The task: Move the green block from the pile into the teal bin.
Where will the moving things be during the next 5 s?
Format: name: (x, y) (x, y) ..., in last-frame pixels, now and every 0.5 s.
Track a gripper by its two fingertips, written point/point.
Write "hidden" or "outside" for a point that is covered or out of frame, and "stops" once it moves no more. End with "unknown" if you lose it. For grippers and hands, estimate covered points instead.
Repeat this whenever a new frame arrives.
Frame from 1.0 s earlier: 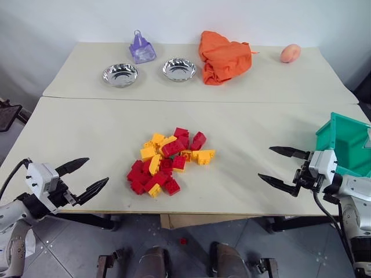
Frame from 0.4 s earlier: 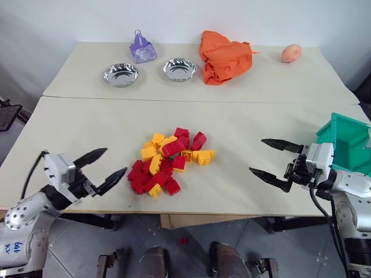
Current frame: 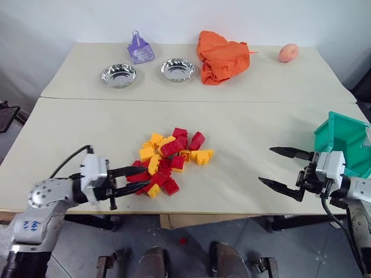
red curved block: (173, 148) (173, 148) (163, 130) (162, 132) (162, 132) (159, 133) (162, 132) hidden (165, 133) (165, 133) hidden
yellow square block: (158, 140) (159, 138) hidden (150, 128) (150, 128) hidden (151, 128) (151, 128) hidden hidden (152, 128)
red and yellow stacked block: (179, 164) (180, 163) (189, 168) (187, 168) (187, 168) (185, 169) (187, 168) (187, 168) (189, 168) (189, 168) (192, 171)
small yellow hollow block: (186, 155) (186, 155) (188, 153) (186, 153) (186, 153) (184, 153) (187, 153) (187, 153) (188, 154) (192, 156) (195, 157)
yellow stepped block: (203, 156) (203, 156) (206, 156) (204, 156) (204, 156) (201, 156) (205, 156) (205, 156) (206, 156) (210, 157) (211, 156)
left gripper: (148, 169)/(150, 182) (190, 167)/(190, 169) (175, 131)/(175, 133) (176, 148)/(176, 152) (117, 149)/(129, 173) (170, 140)/(179, 163) (165, 144)/(176, 158) (173, 144)/(182, 159) (167, 143)/(176, 158) (170, 150)/(172, 152) (176, 150)/(183, 165)
right gripper: (269, 149)/(259, 178) (271, 148)/(256, 174) (271, 146)/(254, 171) (263, 145)/(247, 170) (258, 143)/(244, 168) (255, 145)/(242, 170) (257, 150)/(242, 174) (257, 147)/(242, 171) stops

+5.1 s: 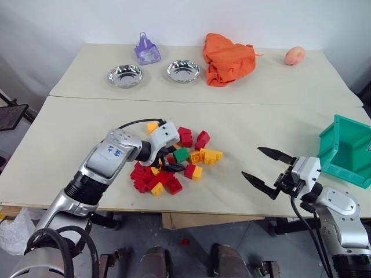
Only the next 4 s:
green block: (181, 155) (180, 154) (192, 138) (237, 149) (257, 165) (252, 167) (256, 166) (292, 153) hidden
left gripper: (177, 149)/(185, 168) (179, 148)/(186, 162) (191, 130)/(197, 142) (237, 140)/(242, 154) (241, 142)/(242, 164) (203, 130)/(202, 161) (169, 151)/(172, 181) (176, 146)/(183, 176) (196, 138)/(206, 166)
right gripper: (257, 148)/(241, 171) (257, 148)/(241, 172) (265, 150)/(248, 173) (307, 162)/(281, 183) (317, 161)/(292, 183) (289, 152)/(274, 175) (257, 155)/(251, 175) (293, 147)/(285, 156) (353, 134)/(352, 140)

